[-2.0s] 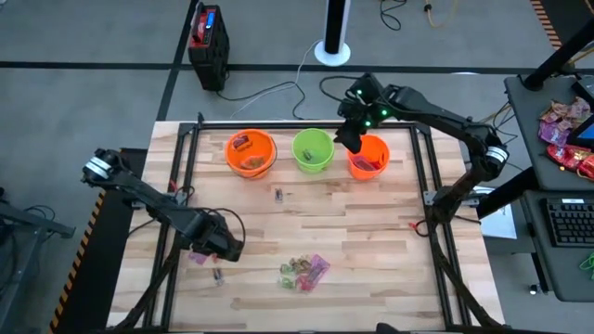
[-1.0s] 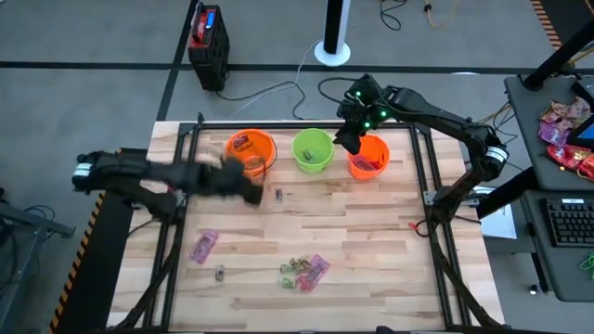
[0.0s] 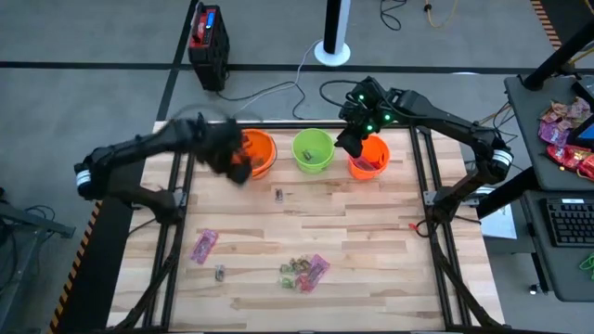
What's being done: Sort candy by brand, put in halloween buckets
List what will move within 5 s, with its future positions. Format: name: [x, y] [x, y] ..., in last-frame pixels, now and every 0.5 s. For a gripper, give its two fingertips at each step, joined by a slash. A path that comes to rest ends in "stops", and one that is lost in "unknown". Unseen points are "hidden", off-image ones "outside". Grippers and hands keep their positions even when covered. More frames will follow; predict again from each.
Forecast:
silver and brown candy: [220, 274] hidden hidden hidden [279, 251] [289, 246] hidden hidden hidden hidden hidden
robot's left gripper: [236, 177]/[241, 181] [208, 276]/[216, 278] [218, 271]/[226, 274] [228, 266]/[230, 267] [266, 204]/[266, 204] [274, 198]/[274, 198] [250, 172]/[250, 172] [236, 170]/[236, 170] [224, 209]/[224, 209] [208, 225]/[214, 230] [210, 229]/[220, 236]
robot's right gripper: [335, 145]/[337, 140] [337, 151]/[338, 145] [339, 162]/[340, 156] [357, 185]/[358, 179] [384, 227]/[387, 224] [319, 225]/[319, 219] [290, 245]/[288, 234] [291, 247]/[290, 240] [293, 223]/[293, 222] [317, 143]/[317, 143] [317, 146]/[321, 141]

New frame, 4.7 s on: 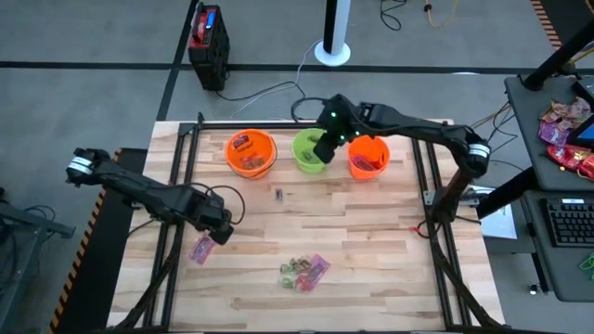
pink candy packet: [203, 247] [203, 247] [204, 247] hidden [265, 196] [271, 196] [282, 197] [305, 191] [345, 173] [368, 162] [367, 162]
robot's left gripper: [209, 226]/[218, 233] [209, 232]/[218, 240] [208, 236]/[214, 241] [235, 229]/[235, 229] [261, 193]/[261, 193] [277, 192]/[277, 192] [288, 189]/[288, 189] [274, 186]/[276, 196] [263, 192]/[267, 200] [267, 237]/[268, 248] [283, 259]/[284, 269]
robot's right gripper: [318, 143]/[319, 142] [317, 146]/[322, 140] [314, 153]/[319, 146] [318, 161]/[321, 155] [285, 194]/[283, 183] [280, 201]/[276, 187] [281, 202]/[280, 201] [308, 178]/[308, 177] [364, 148]/[367, 146] [357, 155]/[365, 149] [350, 157]/[357, 148]

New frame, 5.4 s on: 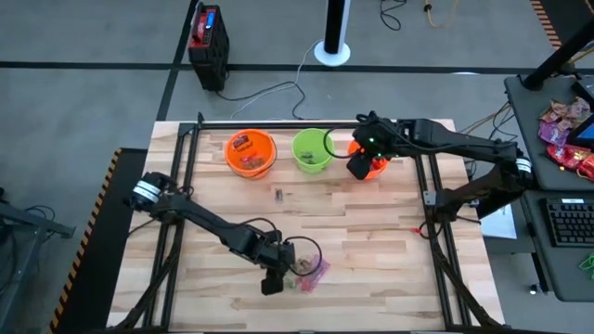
robot's left gripper: [284, 266]/[284, 276] [285, 268]/[285, 272] [287, 263]/[287, 263] [270, 184]/[270, 184] [240, 152]/[240, 152] [240, 155]/[240, 155] [239, 150]/[243, 155] [236, 118]/[241, 125] [211, 116]/[215, 122] [206, 116]/[210, 122] [213, 116]/[218, 122]
robot's right gripper: [352, 154]/[359, 146] [354, 160]/[361, 151] [354, 161]/[360, 152] [333, 157]/[338, 148] [318, 135]/[324, 131] [316, 136]/[323, 134] [313, 143]/[320, 140] [281, 183]/[287, 178] [275, 199]/[283, 192] [273, 199]/[281, 194] [277, 198]/[279, 198]

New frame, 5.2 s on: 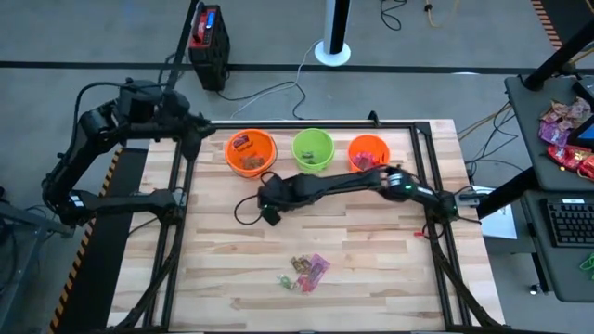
brown wrapped candy: [296, 264] [296, 264] [296, 264] [296, 264] hidden hidden hidden hidden hidden [311, 140] hidden
brown wrapped candy: [304, 264] [304, 264] [304, 264] [304, 264] hidden hidden hidden hidden [304, 250] stops
robot's left gripper: [211, 124]/[216, 131] [222, 162]/[222, 169] [243, 171]/[243, 178] [269, 215]/[270, 224] [287, 253]/[287, 265] [295, 256]/[293, 267] [296, 261]/[296, 264] [293, 253]/[293, 254] [301, 166]/[301, 166] [309, 142]/[309, 142] [306, 142]/[309, 147]
robot's right gripper: [282, 199]/[282, 199] [316, 144]/[317, 143] [317, 150]/[319, 149] [321, 148]/[327, 139] [332, 173]/[336, 163] [344, 183]/[348, 174] [343, 184]/[348, 175] [343, 183]/[348, 174] [343, 172]/[349, 164] stops

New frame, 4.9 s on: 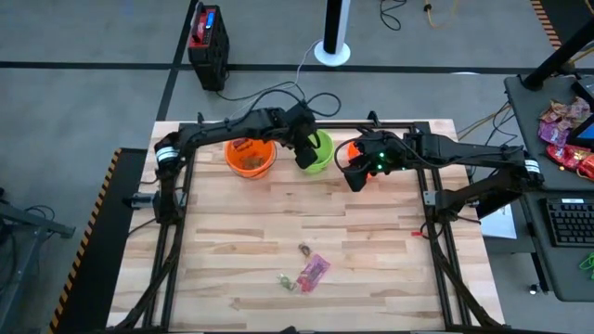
robot's left gripper: [306, 142]/[309, 146] [295, 164]/[298, 171] [280, 191]/[283, 199] [256, 210]/[259, 217] [252, 212]/[255, 219] [252, 213]/[255, 219] [255, 214]/[257, 221] [259, 210]/[262, 217] [255, 243]/[255, 250] [275, 266]/[273, 273] [284, 278]/[278, 288]
robot's right gripper: [342, 170]/[349, 162] [343, 197]/[348, 188] [328, 249]/[324, 236] [321, 272]/[317, 260] [318, 274]/[316, 265] [318, 264]/[318, 263] [354, 172]/[354, 171] [368, 153]/[371, 151] [360, 159]/[368, 153] [349, 181]/[358, 175] [349, 186]/[359, 181]

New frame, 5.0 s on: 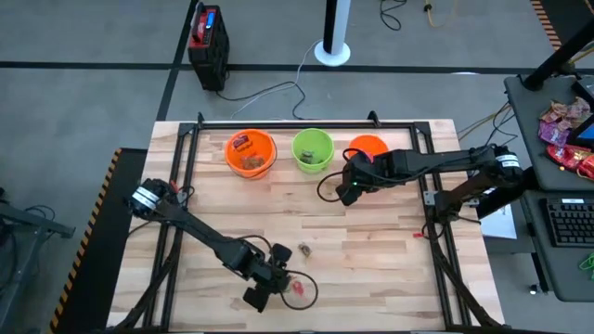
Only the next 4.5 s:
robot's left gripper: [284, 278]/[278, 288] [287, 280]/[282, 288] [280, 282]/[280, 282] [274, 238]/[274, 238] [241, 139]/[241, 139] [241, 145]/[244, 146] [248, 148]/[254, 151] [253, 181]/[259, 187] [251, 188]/[256, 195] [250, 195]/[255, 202]
robot's right gripper: [349, 186]/[359, 181] [350, 187]/[359, 181] [350, 187]/[359, 181] [349, 186]/[358, 180] [348, 185]/[356, 178] [348, 185]/[356, 178] [346, 190]/[354, 183] [318, 210]/[325, 204] [307, 245]/[314, 237] [306, 251]/[312, 243]

